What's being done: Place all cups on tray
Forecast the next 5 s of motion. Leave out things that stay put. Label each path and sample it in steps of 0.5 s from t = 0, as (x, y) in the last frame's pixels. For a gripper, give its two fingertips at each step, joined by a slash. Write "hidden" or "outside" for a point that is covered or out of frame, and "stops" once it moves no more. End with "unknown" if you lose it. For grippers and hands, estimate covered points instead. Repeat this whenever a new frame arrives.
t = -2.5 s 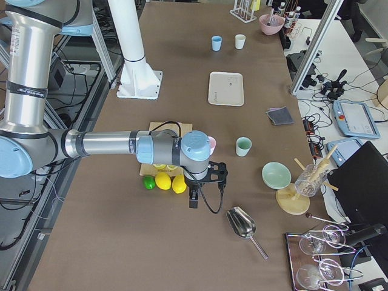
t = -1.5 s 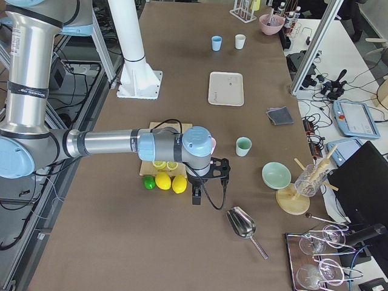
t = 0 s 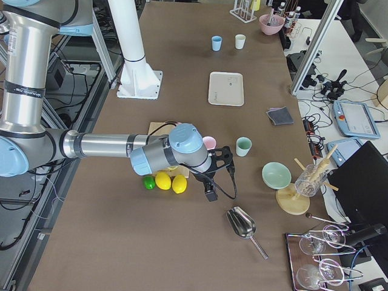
white cup: (240, 42) (240, 42) (240, 42) (240, 42) (240, 42) (241, 42) (241, 45) (239, 60) (237, 70) (236, 73) (236, 73)
robot's left gripper: outside outside/(232, 2) (241, 14)/(238, 18) (243, 25)/(240, 31) (241, 30)/(239, 35) (240, 33)/(239, 37) (243, 36)/(243, 36) (240, 53)/(240, 53) (236, 64)/(236, 65) (236, 66)/(236, 67) (240, 47)/(239, 53)
robot's right gripper: (212, 175)/(216, 196) (227, 158)/(228, 178) (231, 143)/(231, 161) (230, 142)/(230, 159) (230, 143)/(230, 160) (230, 143)/(230, 160) (230, 143)/(230, 160) (230, 143)/(229, 160) (230, 143)/(229, 160) (229, 144)/(229, 161) (226, 143)/(225, 160)

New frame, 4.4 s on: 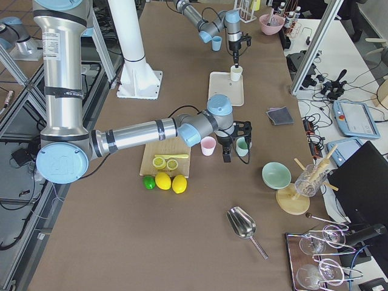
pink cup: (208, 146) (208, 146) (208, 146) (208, 146) (208, 146) (210, 134) (215, 114) (218, 97) (217, 92) stops
robot's left gripper: (236, 66)/(236, 66) (239, 54)/(238, 59) (243, 34)/(241, 39) (244, 31)/(241, 37) (244, 31)/(242, 37) (244, 31)/(241, 37) (245, 22)/(242, 28) (244, 18)/(240, 23) (243, 18)/(240, 23) (241, 17)/(238, 22) (226, 17)/(224, 23)
robot's right gripper: (229, 144)/(229, 161) (227, 144)/(226, 160) (219, 144)/(218, 160) (210, 143)/(210, 157) (208, 146)/(208, 156) (211, 145)/(210, 145) (218, 120)/(218, 121) (216, 99)/(216, 99) (216, 93)/(216, 93) (221, 83)/(217, 91) (233, 82)/(230, 93)

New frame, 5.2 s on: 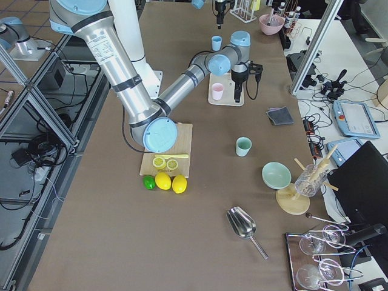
blue cup: (216, 43) (216, 43) (217, 43) (217, 44) (217, 50) (217, 58) (217, 66) (217, 73) stops
robot's left gripper: (221, 22)/(218, 27) (215, 32)/(212, 38) (216, 37)/(214, 41) (217, 41)/(217, 41) (220, 43)/(220, 43) (214, 59)/(214, 59) (215, 69)/(215, 69) (217, 68)/(217, 70) (229, 45)/(228, 51) (234, 27)/(232, 33) (234, 25)/(232, 32)
robot's right gripper: (239, 90)/(237, 102) (244, 109)/(245, 123) (244, 112)/(245, 126) (242, 116)/(244, 131) (239, 126)/(241, 141) (241, 134)/(243, 149) (242, 134)/(244, 149) (242, 133)/(245, 148) (240, 133)/(243, 148) (241, 142)/(243, 155) (242, 144)/(244, 156)

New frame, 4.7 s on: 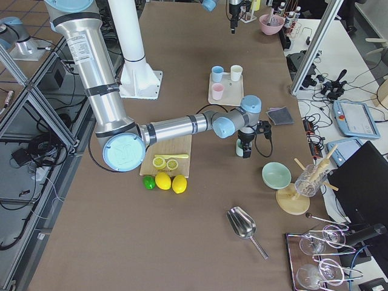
green cup: (243, 147) (242, 145) (241, 142) (238, 125) (236, 108) (233, 92) (233, 92) (233, 92) hidden hidden hidden
robot's left gripper: (234, 26)/(232, 32) (235, 25)/(232, 31) (240, 14)/(237, 20) outside/(240, 4) outside/(238, 3) outside/(237, 4) outside/(235, 5) (229, 2)/(225, 7) outside outside outside
robot's right gripper: (242, 144)/(245, 157) (242, 146)/(243, 155) (242, 145)/(242, 146) (242, 119)/(242, 119) (235, 95)/(235, 95) (232, 90)/(232, 91) (239, 82)/(235, 92) (250, 88)/(248, 100) (258, 116)/(260, 130) (246, 159)/(250, 177) (218, 194)/(217, 214)

